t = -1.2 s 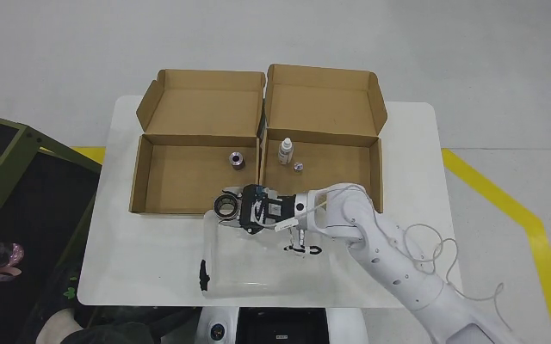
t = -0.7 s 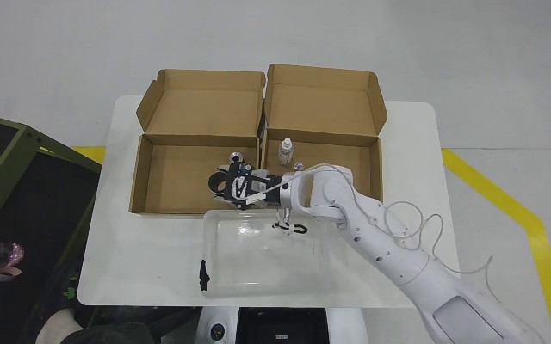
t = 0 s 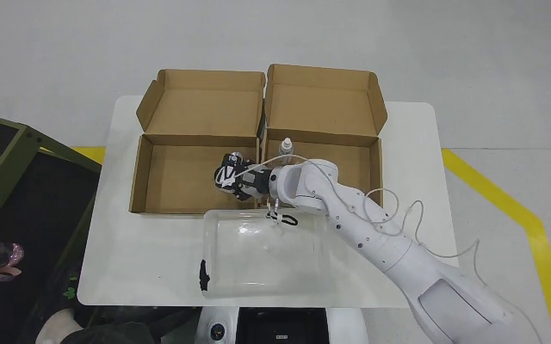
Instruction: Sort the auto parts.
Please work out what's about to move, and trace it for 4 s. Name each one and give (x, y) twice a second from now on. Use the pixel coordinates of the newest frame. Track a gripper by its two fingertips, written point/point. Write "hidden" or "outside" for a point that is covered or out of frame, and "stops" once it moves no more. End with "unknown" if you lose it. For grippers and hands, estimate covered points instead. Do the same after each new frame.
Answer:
robot's right gripper: (220, 188)/(227, 166) (222, 191)/(229, 170) (221, 191)/(228, 169) (216, 194)/(224, 165) (214, 193)/(225, 155) (248, 194)/(265, 154) (303, 193)/(333, 150) (336, 202)/(380, 158) (363, 201)/(412, 163)

